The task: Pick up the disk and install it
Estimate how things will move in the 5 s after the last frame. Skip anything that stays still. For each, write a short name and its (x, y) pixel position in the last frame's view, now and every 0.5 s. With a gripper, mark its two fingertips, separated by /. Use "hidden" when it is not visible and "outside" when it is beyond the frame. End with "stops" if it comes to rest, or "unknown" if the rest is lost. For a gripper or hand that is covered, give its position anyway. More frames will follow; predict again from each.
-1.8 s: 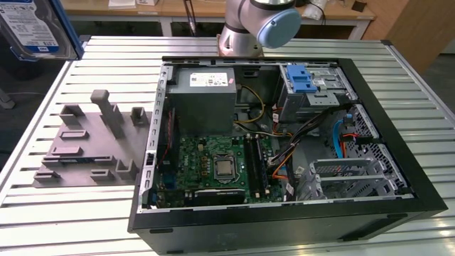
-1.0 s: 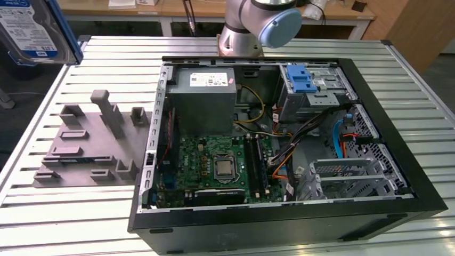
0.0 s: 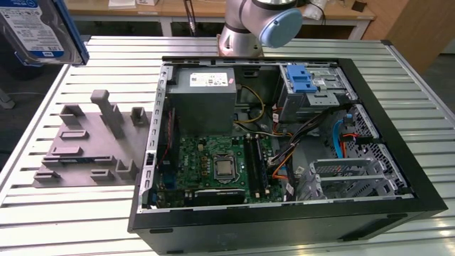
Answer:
hard drive in blue caddy: (37, 23) (41, 23) (45, 23) (48, 23) (52, 23) (56, 23) (61, 23) (66, 23) (70, 23) (74, 24) (76, 25)
gripper: outside outside/(0, 2) outside/(4, 2) outside/(8, 2) outside/(14, 2) outside/(19, 2) outside/(24, 2) outside/(30, 2) outside/(35, 3) outside/(40, 3) outside/(43, 3)

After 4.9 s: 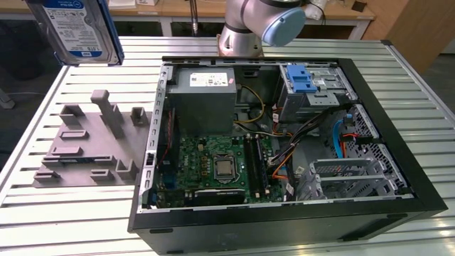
hard drive in blue caddy: (77, 24) (75, 27) (76, 30) (78, 32) (82, 33) (86, 33) (92, 34) (98, 34) (103, 35) (105, 36) (107, 38)
gripper: outside/(43, 3) outside/(40, 5) (45, 1)/(37, 9) (49, 2)/(41, 10) (54, 2)/(47, 11) (60, 3)/(53, 12) (66, 3)/(59, 12) (72, 4)/(65, 13) (77, 5)/(70, 13) (82, 5)/(75, 14) (85, 6)/(79, 15)

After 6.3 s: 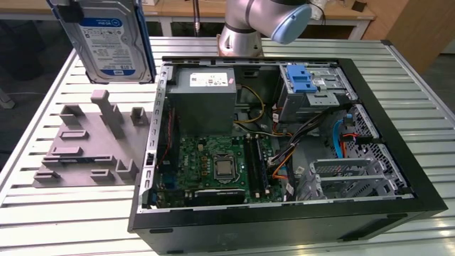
hard drive in blue caddy: (112, 43) (118, 44) (124, 45) (130, 45) (137, 46) (143, 46) (149, 46) (155, 47) (162, 47) (169, 48) (175, 49)
gripper: (86, 12)/(79, 21) (92, 13)/(86, 22) (99, 14)/(93, 23) (106, 14)/(101, 24) (113, 15)/(108, 24) (120, 15)/(115, 25) (127, 16)/(122, 26) (133, 16)/(130, 26) (140, 17)/(137, 27) (147, 18)/(144, 27) (154, 18)/(152, 28)

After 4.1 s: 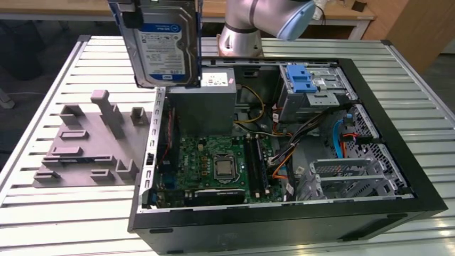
hard drive in blue caddy: (164, 48) (170, 48) (177, 49) (183, 49) (191, 49) (200, 50) (209, 50) (220, 50) (232, 50) (239, 50) (241, 52)
gripper: (142, 17)/(138, 27) (149, 18)/(146, 28) (156, 18)/(153, 28) (163, 19)/(161, 29) (170, 19)/(169, 29) (181, 20)/(179, 30) (190, 20)/(189, 30) (201, 20)/(201, 30) (215, 21)/(215, 30) (221, 21)/(222, 30) (222, 22)/(223, 31)

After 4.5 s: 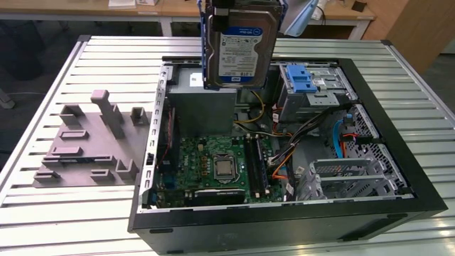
hard drive in blue caddy: (239, 50) (241, 52) (243, 55) (247, 58) (250, 60) (251, 61) (252, 61) (254, 61) (255, 68) (257, 72) (258, 77)
gripper: (221, 21)/(222, 30) (222, 22)/(223, 31) (223, 27)/(224, 37) (225, 30)/(226, 41) (232, 31)/(233, 42) (234, 32)/(235, 42) (235, 32)/(236, 42) (235, 32)/(236, 42) (235, 33)/(237, 44) (237, 42)/(238, 54) (238, 46)/(240, 58)

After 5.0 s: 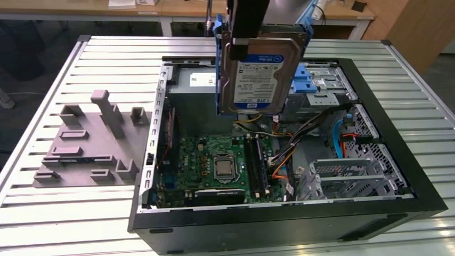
hard drive in blue caddy: (258, 77) (263, 80) (267, 85) (271, 92) (276, 99) (282, 103) (288, 110) (295, 115) (303, 120) (309, 128) (319, 132)
gripper: (238, 46)/(240, 58) (243, 49)/(246, 61) (245, 55)/(248, 67) (247, 62)/(250, 76) (255, 66)/(258, 80) (262, 70)/(265, 85) (264, 78)/(268, 93) (273, 82)/(277, 98) (280, 87)/(285, 104) (285, 95)/(291, 113) (296, 99)/(302, 117)

